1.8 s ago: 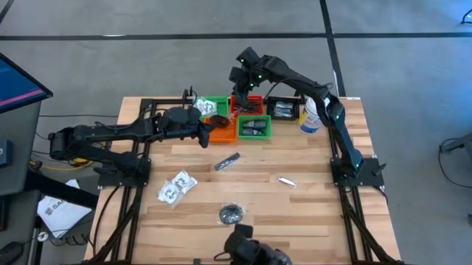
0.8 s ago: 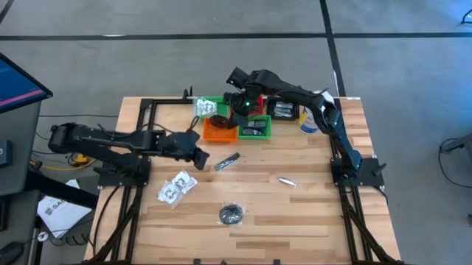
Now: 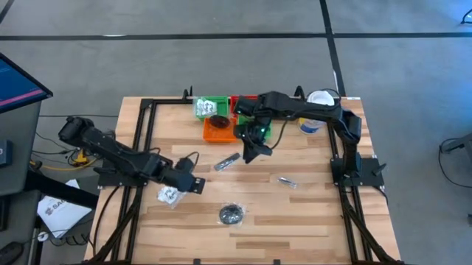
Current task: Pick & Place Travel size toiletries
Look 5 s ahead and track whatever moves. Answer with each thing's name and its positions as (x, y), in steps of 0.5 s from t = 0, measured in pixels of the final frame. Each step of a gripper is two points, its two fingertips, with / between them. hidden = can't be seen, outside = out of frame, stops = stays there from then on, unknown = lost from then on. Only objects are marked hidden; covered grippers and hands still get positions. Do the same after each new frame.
clear packet of white toiletries: hidden (185, 180) (188, 179) (190, 178) (197, 176) (203, 174) (210, 171) stops
robot's left gripper: (198, 187)/(198, 187) (177, 189)/(177, 189) (177, 184)/(177, 184) (190, 178)/(190, 178) (206, 171)/(206, 171) (212, 171)/(212, 171) (204, 177)/(207, 177) (198, 184)/(204, 181) (196, 176)/(202, 173) (197, 174)/(203, 172) (200, 176)/(206, 173)

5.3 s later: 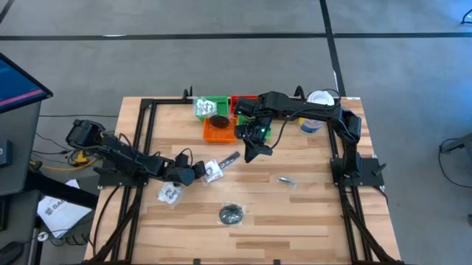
clear packet of white toiletries: (211, 172) (212, 175) (211, 172) (210, 158) (208, 147) (206, 129) (210, 99) (213, 97) (213, 101) (211, 105) (212, 106)
robot's left gripper: (200, 176)/(205, 174) (204, 178)/(204, 178) (207, 169)/(207, 169) (208, 153)/(208, 153) (206, 143)/(206, 143) (201, 127)/(201, 127) (212, 96)/(212, 96) (219, 94)/(219, 94) (216, 100)/(216, 100) (211, 104)/(211, 104) (210, 105)/(211, 105)
robot's right gripper: (248, 163)/(247, 161) (248, 163)/(247, 161) (248, 163)/(247, 161) (248, 163)/(247, 161) (246, 157)/(245, 156) (238, 137)/(237, 136) (232, 121)/(232, 120) stops

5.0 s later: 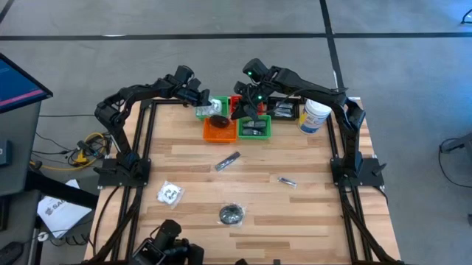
slim dark item in clear wrapper: (228, 161) (228, 161) (228, 161) (228, 161) (228, 161) (228, 161) (228, 161) (232, 167) (234, 172) (235, 176) (235, 177)
robot's left gripper: (211, 105)/(211, 105) (204, 92)/(207, 92) (209, 90)/(211, 91) (227, 116)/(227, 116) (232, 141)/(232, 141) (227, 153)/(227, 153) (227, 161)/(227, 161) (229, 169)/(229, 169) (235, 178)/(235, 178) (232, 175)/(232, 175) (228, 180)/(228, 180)
robot's right gripper: (232, 119)/(232, 118) (232, 119)/(232, 118) (235, 124)/(235, 123) (246, 147)/(246, 147) (257, 173)/(256, 173) (266, 176)/(266, 176) (259, 161)/(259, 161) (264, 166)/(264, 166) (264, 167)/(264, 167) (257, 179)/(257, 179) (248, 179)/(248, 179)

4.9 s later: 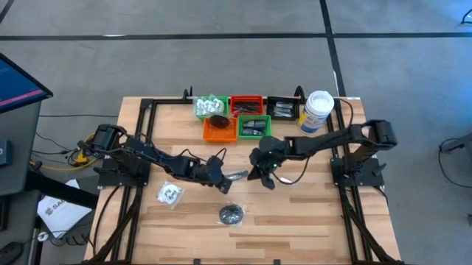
robot's left gripper: (227, 180)/(227, 180) (229, 180)/(229, 180) (231, 180)/(231, 180) (227, 172)/(227, 172) (223, 172)/(223, 172) stops

